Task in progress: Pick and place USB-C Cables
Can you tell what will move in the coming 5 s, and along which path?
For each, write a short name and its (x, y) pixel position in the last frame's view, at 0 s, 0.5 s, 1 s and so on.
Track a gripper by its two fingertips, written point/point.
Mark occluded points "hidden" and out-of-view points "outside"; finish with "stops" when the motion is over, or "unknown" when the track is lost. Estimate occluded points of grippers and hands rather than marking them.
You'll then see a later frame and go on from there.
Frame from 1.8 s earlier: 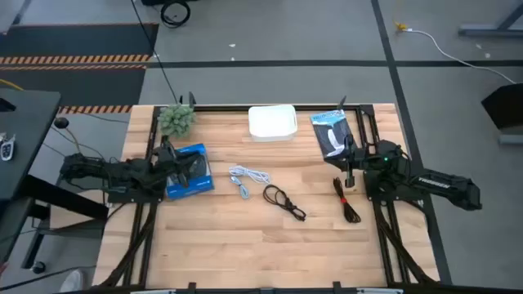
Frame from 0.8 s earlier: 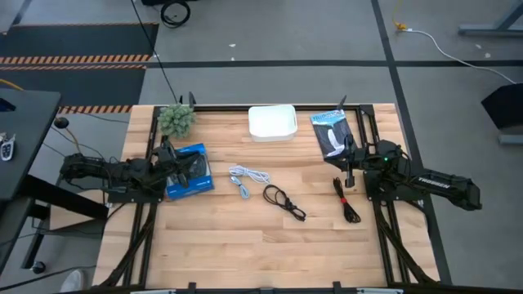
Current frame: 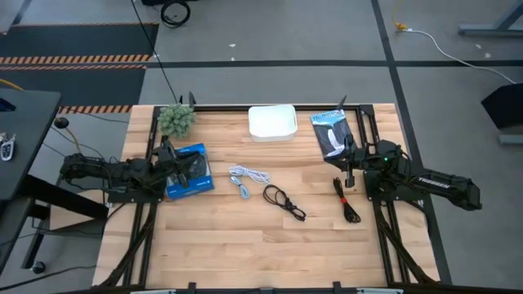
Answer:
right gripper: (324, 158)/(324, 161) (324, 158)/(324, 161) (324, 158)/(324, 161) (324, 158)/(324, 160) (326, 148)/(326, 151) (329, 134)/(329, 136) (329, 125)/(329, 127) (321, 134)/(321, 137) (317, 166)/(319, 168) (333, 183)/(338, 184) (335, 192)/(345, 189)

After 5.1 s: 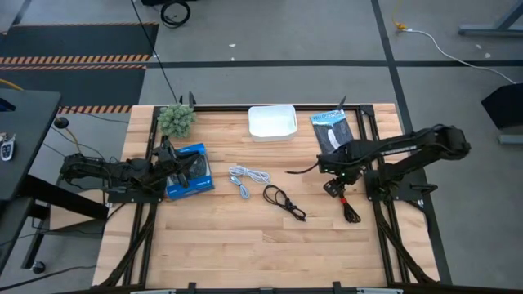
black cable with red tie: (346, 202) (346, 202) (347, 202) (346, 201) (334, 173) (317, 148) (306, 146) (289, 144) (276, 127) (275, 118) (278, 119)
right gripper: (335, 194)/(346, 189) (334, 193)/(346, 189) (337, 193)/(343, 190) (335, 191)/(339, 188) (323, 164)/(327, 162) (306, 140)/(310, 138) (295, 142)/(298, 138) (280, 142)/(282, 139) (267, 127)/(268, 123) (266, 119)/(267, 115) (269, 121)/(270, 117)

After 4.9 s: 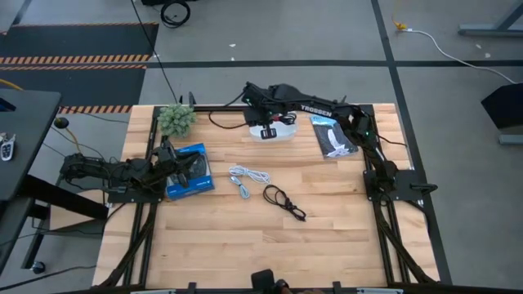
black cable with red tie: (278, 118) (278, 122) (278, 125) (278, 128) (281, 130) stops
right gripper: (269, 120)/(270, 116) (269, 124)/(270, 120) (269, 128)/(270, 124) (270, 131)/(270, 127) (272, 132)/(272, 128) (274, 135)/(273, 130) (272, 140)/(272, 131) (268, 147)/(269, 138) (263, 155)/(266, 145) (270, 173)/(274, 163) (278, 191)/(283, 181)

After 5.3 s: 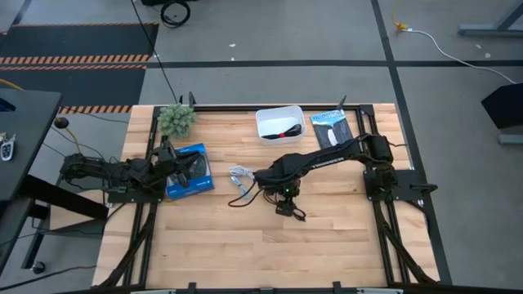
looped black cable: (284, 203) (284, 202) (285, 200) (283, 193) (277, 174) (276, 145) (277, 129) (275, 121) (279, 124) (284, 125) (285, 125)
right gripper: (282, 202)/(288, 191) (283, 202)/(287, 195) (284, 202)/(287, 198) (283, 195)/(285, 191) (278, 176)/(278, 172) (278, 147)/(278, 144) (280, 131)/(280, 128) (279, 123)/(279, 120) (281, 127)/(283, 123) (288, 128)/(289, 125) (288, 128)/(289, 125)

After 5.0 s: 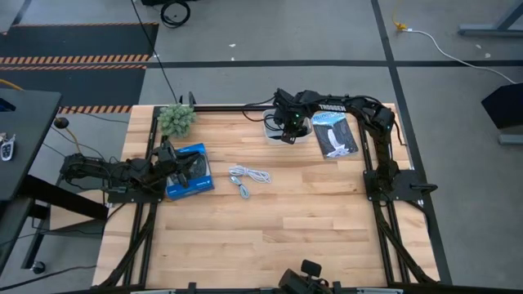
right gripper: (288, 128)/(289, 125) (285, 129)/(288, 123) (284, 128)/(288, 119) (279, 107)/(284, 98) (276, 116)/(282, 107) (274, 126)/(280, 117) (272, 135)/(278, 126) (270, 142)/(276, 133) (267, 149)/(272, 140) (262, 158)/(267, 149) (257, 166)/(261, 157)

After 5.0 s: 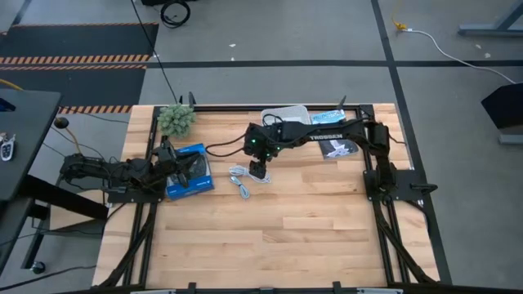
bundled white cable: (249, 174) (249, 174) (249, 174) (249, 174) (250, 173) (253, 168) (262, 152) (273, 131) (282, 119) (288, 108) (294, 100)
right gripper: (257, 166)/(261, 157) (250, 173)/(254, 163) (250, 178)/(253, 167) (254, 180)/(257, 170) (255, 178)/(257, 172) (259, 171)/(260, 167) (267, 155)/(269, 151) (279, 135)/(280, 132) (287, 125)/(288, 122) (294, 116)/(295, 113) (297, 108)/(299, 105)

